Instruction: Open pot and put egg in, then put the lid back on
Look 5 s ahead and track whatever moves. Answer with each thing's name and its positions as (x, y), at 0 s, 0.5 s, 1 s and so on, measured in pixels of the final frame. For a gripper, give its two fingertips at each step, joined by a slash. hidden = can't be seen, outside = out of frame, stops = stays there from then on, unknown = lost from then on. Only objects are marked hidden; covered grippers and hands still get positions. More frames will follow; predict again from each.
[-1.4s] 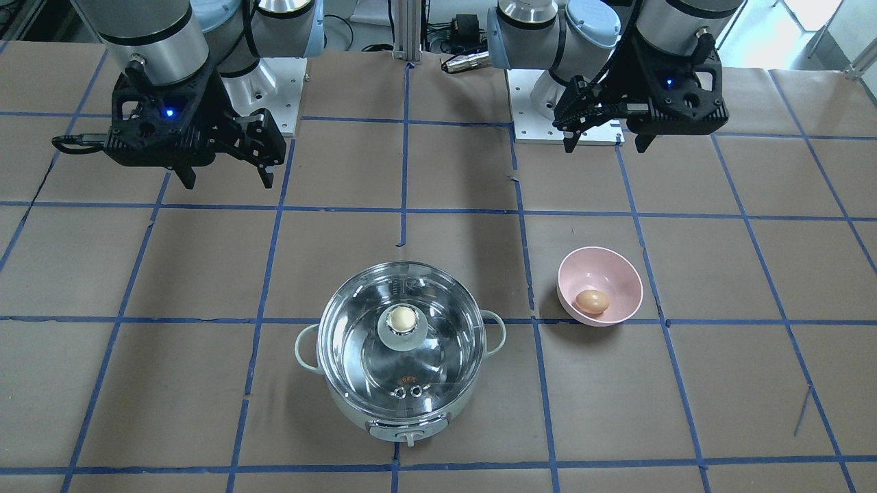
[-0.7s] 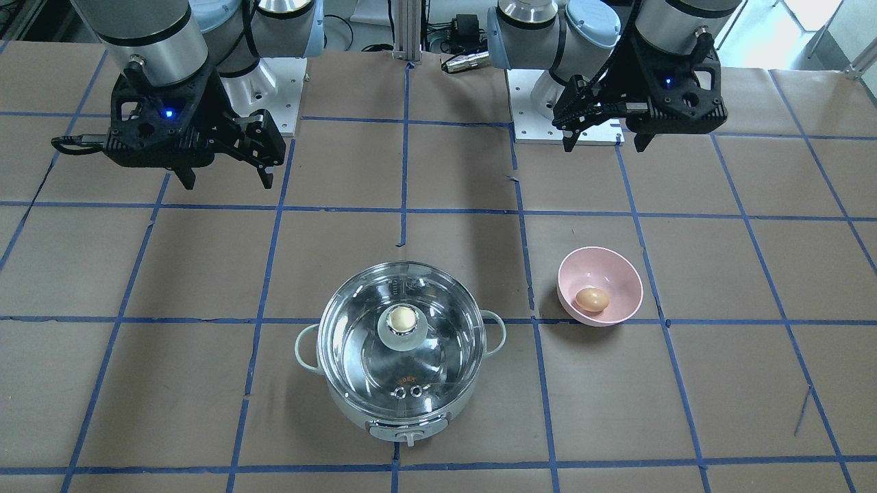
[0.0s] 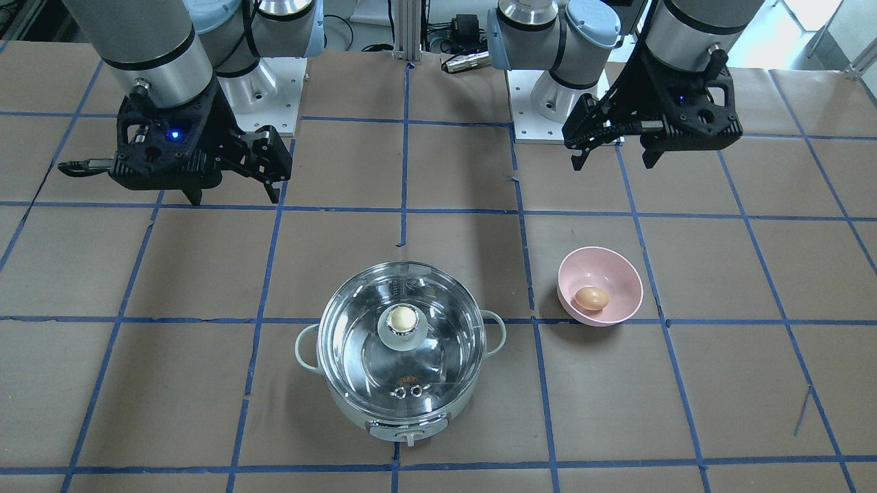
glass pot lid: (401, 340) (401, 340) (401, 340) (401, 340) (401, 340) (401, 340) (366, 315) (309, 274) (251, 233) (219, 211) (217, 207)
robot's left gripper: (641, 166)/(576, 168) (650, 210)/(590, 222) (662, 239)/(611, 263) (680, 261)/(635, 289) (665, 262)/(631, 298) (641, 269)/(617, 308) (623, 264)/(609, 305) (604, 260)/(594, 300) (601, 261)/(592, 300) (602, 263)/(592, 302) (600, 267)/(590, 307)
robot's right gripper: (272, 201)/(198, 202) (371, 271)/(296, 278) (444, 316)/(379, 321) (437, 319)/(374, 324) (430, 323)/(367, 327) (429, 328)/(369, 333) (415, 335)/(382, 337) (415, 326)/(378, 329) (283, 252)/(241, 251) (221, 192)/(181, 192) (220, 191)/(180, 191)

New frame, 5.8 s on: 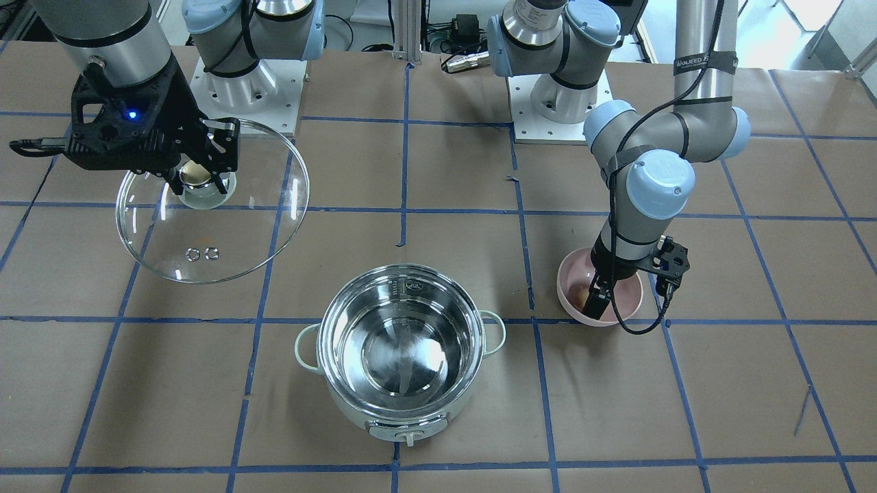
brown egg: (592, 301) (592, 301) (592, 301) (592, 301) (592, 301) (592, 301) (592, 301) (595, 302) (598, 303) (586, 311) (573, 318)
robot's left gripper: (598, 277)/(586, 316) (597, 277)/(585, 316) (596, 278)/(584, 315) (594, 282)/(584, 314) (593, 282)/(583, 314) (591, 285)/(582, 313) (586, 290)/(580, 311) (588, 294)/(582, 313) (594, 299)/(588, 319) (598, 295)/(592, 316) (569, 297)/(564, 321)
robot's right gripper: (218, 189)/(178, 189) (219, 189)/(179, 189) (217, 189)/(177, 189) (211, 188)/(171, 189) (200, 187)/(158, 186) (206, 186)/(164, 186) (207, 186)/(165, 186) (207, 186)/(166, 186) (212, 185)/(171, 187) stops

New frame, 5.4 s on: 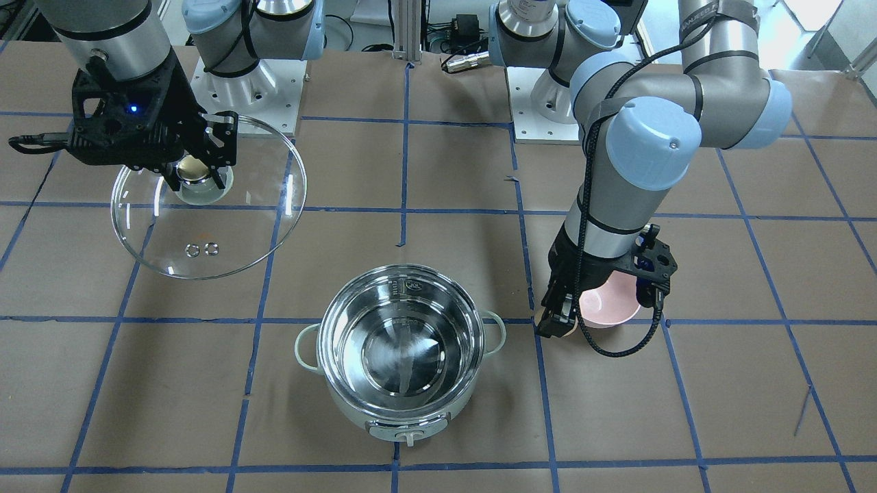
glass pot lid: (208, 197) (208, 197) (208, 197) (206, 208) (203, 223) (200, 238) (250, 272) (335, 317) (393, 347) (397, 346) (400, 345)
brown egg: (563, 325) (510, 349) (457, 374) (436, 384) (427, 389) (419, 394) (413, 396) stops
robot's left gripper: (544, 311)/(539, 336) (479, 344)/(471, 369) (431, 366)/(421, 391) (414, 369)/(402, 392) (413, 370)/(402, 393) (422, 352)/(402, 389) (489, 302)/(468, 340) (591, 209)/(556, 240) (650, 142)/(592, 160) (676, 134)/(609, 142) (658, 178)/(588, 177)
robot's right gripper: (216, 184)/(175, 185) (215, 184)/(174, 185) (216, 184)/(176, 185) (216, 184)/(175, 186) (215, 184)/(174, 186) (208, 203)/(165, 204) (245, 281)/(202, 286) (344, 323)/(306, 330) (417, 339)/(382, 344) (422, 342)/(387, 347) (421, 335)/(387, 340)

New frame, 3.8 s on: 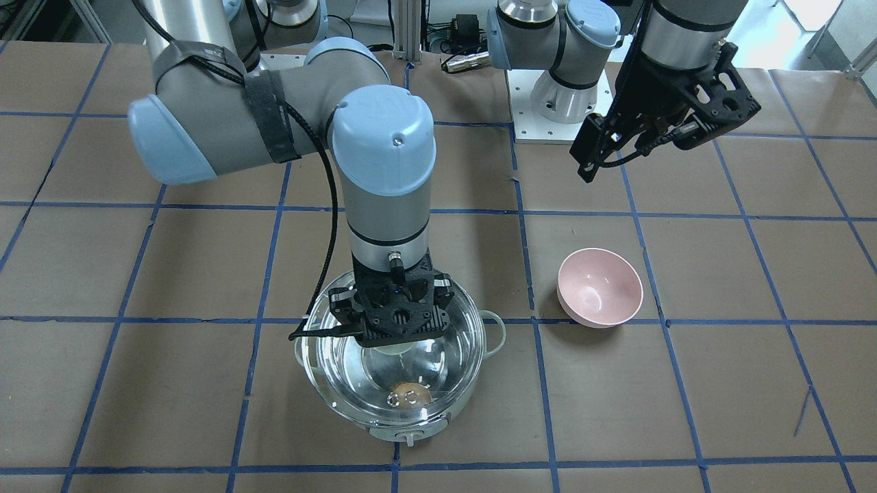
robot's left gripper: (636, 157)/(584, 181) (672, 129)/(607, 139) (669, 166)/(600, 168) (646, 176)/(577, 173) (661, 156)/(592, 157) (648, 141)/(582, 145) stops
robot's right gripper: (405, 335)/(368, 340) (422, 343)/(387, 348) (421, 336)/(387, 341) (421, 334)/(387, 339) (418, 333)/(385, 338) (416, 332)/(383, 337) (413, 334)/(379, 339) (418, 324)/(351, 333) (313, 244)/(236, 246) (277, 182)/(199, 180) (272, 162)/(193, 159)

